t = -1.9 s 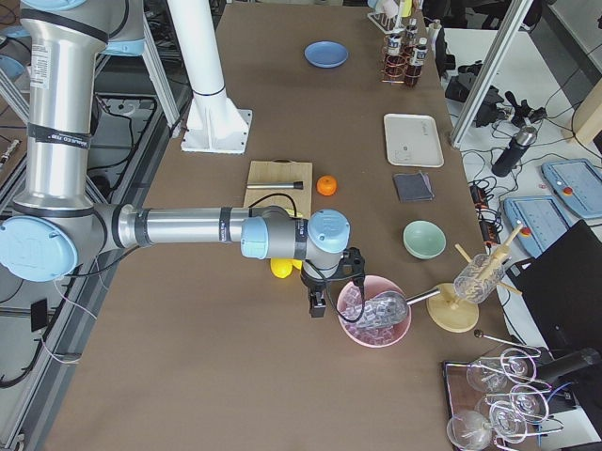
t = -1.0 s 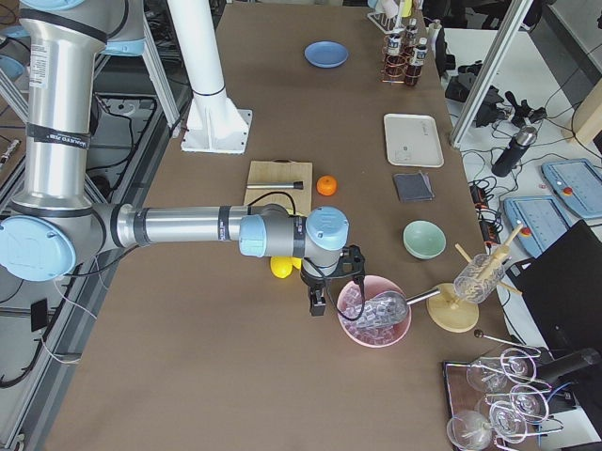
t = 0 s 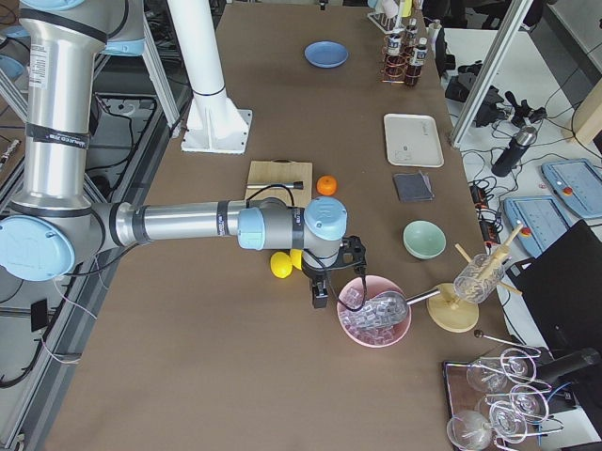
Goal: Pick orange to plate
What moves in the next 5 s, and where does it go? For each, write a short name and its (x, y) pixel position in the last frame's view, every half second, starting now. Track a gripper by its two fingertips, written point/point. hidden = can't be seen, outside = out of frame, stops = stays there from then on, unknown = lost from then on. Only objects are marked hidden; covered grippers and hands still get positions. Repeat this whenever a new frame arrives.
blue plate: (326, 54) (326, 54) (326, 54) (326, 54) (327, 54) (330, 59) (331, 67) (320, 89) (309, 112) (306, 119) (305, 122)
robot's left gripper: (325, 4)/(322, 10) (330, 22)/(328, 28) (331, 35)/(330, 42) (329, 41)/(328, 47) (327, 44)/(326, 49) (327, 47)/(327, 47) (329, 54)/(329, 54) (320, 78)/(320, 79) (306, 101)/(307, 101) (299, 110)/(299, 110) (299, 110)/(299, 110)
robot's right gripper: (311, 271)/(316, 302) (311, 269)/(317, 300) (310, 270)/(315, 301) (309, 269)/(315, 301) (312, 267)/(317, 298) (318, 259)/(324, 290) (339, 228)/(343, 257) (340, 195)/(344, 220) (332, 172)/(333, 193) (326, 172)/(328, 191) (325, 175)/(327, 194)

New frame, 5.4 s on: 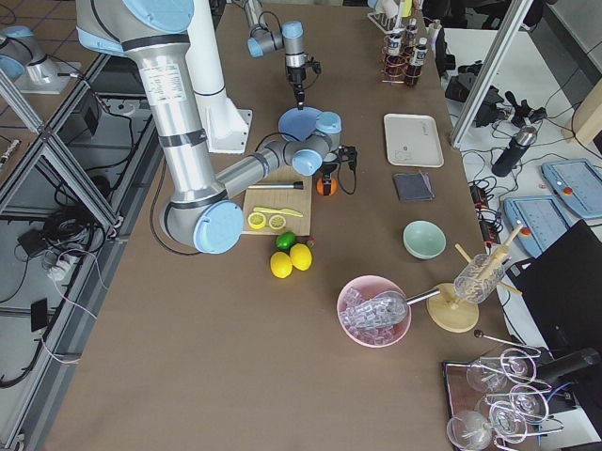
orange: (326, 185) (327, 165) (327, 144) (305, 126) (302, 126) (301, 126) (301, 126) hidden (301, 126) stops
robot's left gripper: (299, 110)/(299, 111) (299, 106)/(301, 110) (309, 93)/(311, 98) (317, 81)/(317, 87) (318, 79)/(319, 85) (318, 78)/(319, 84) (325, 65)/(326, 70) (323, 33)/(323, 38) (320, 11)/(317, 18) (320, 6)/(317, 12) (321, 3)/(319, 10)
robot's right gripper: (324, 176)/(325, 194) (326, 173)/(327, 188) (325, 137)/(324, 151) (304, 121)/(302, 134) (299, 123)/(298, 135) (301, 119)/(299, 134) (315, 122)/(313, 139) (332, 174)/(336, 194) (325, 242)/(333, 268) (312, 281)/(321, 311) (309, 287)/(317, 318)

